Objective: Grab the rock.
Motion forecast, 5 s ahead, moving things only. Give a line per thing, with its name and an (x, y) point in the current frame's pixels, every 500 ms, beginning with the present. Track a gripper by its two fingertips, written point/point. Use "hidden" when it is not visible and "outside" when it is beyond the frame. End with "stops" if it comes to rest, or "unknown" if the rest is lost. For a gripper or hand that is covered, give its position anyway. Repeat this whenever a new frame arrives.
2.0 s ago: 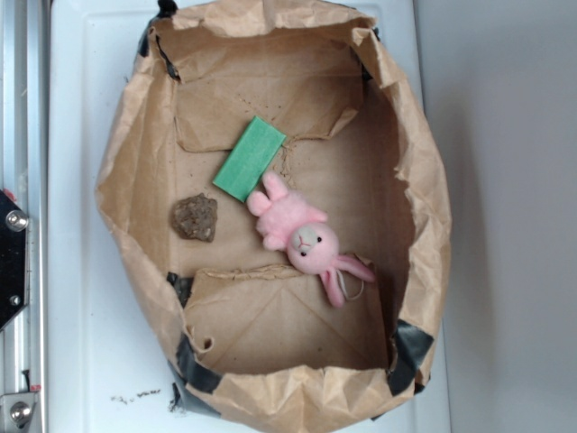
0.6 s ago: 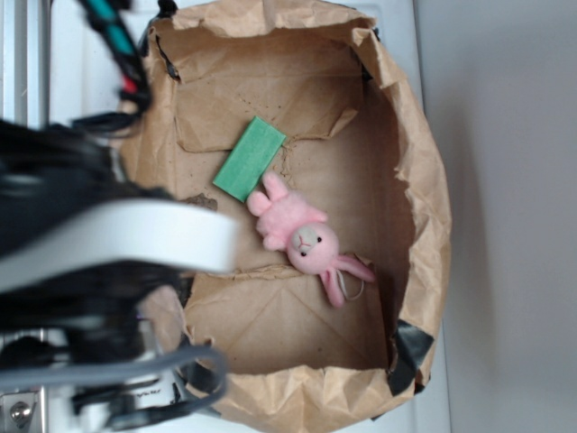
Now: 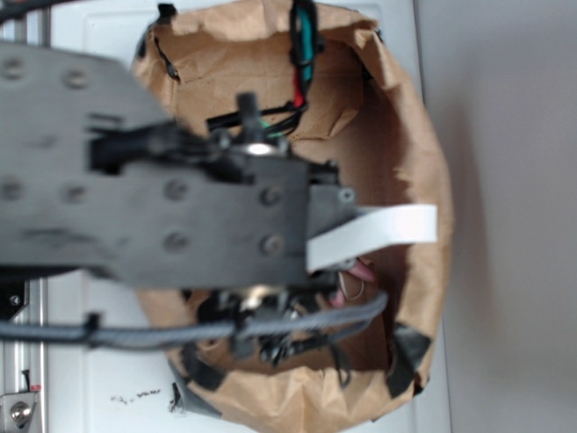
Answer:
gripper: (263, 170)/(270, 289) (271, 125)/(283, 230) (269, 119)/(281, 221) (244, 125)/(257, 229) (206, 136)/(222, 241) (187, 150)/(205, 255) (184, 164)/(200, 269) (192, 174)/(207, 273) (204, 179)/(218, 273) (220, 183)/(232, 273) (245, 181)/(258, 273)

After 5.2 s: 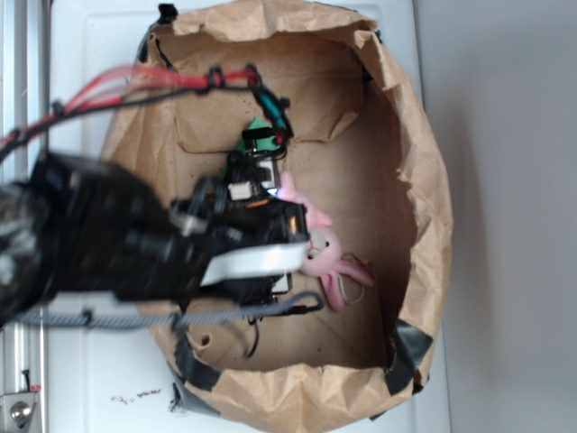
gripper: (255, 180)/(269, 273) (229, 152)/(242, 250) (236, 140)/(249, 239) (232, 140)/(244, 230) (221, 146)/(234, 232) (204, 155)/(216, 244) (198, 155)/(208, 249) (193, 154)/(203, 248) (188, 159)/(198, 251) (185, 173)/(192, 259) (184, 180)/(191, 263)

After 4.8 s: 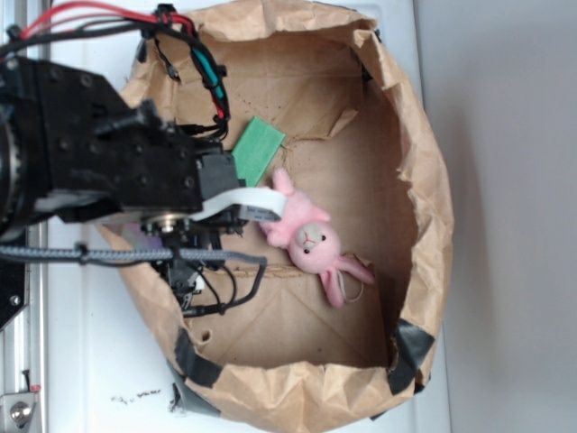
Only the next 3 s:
gripper: (184, 177)/(191, 263) (185, 187)/(191, 258) (189, 200)/(193, 246) (198, 205)/(203, 250) (234, 215)/(239, 264) (257, 211)/(264, 266) (276, 204)/(283, 263)

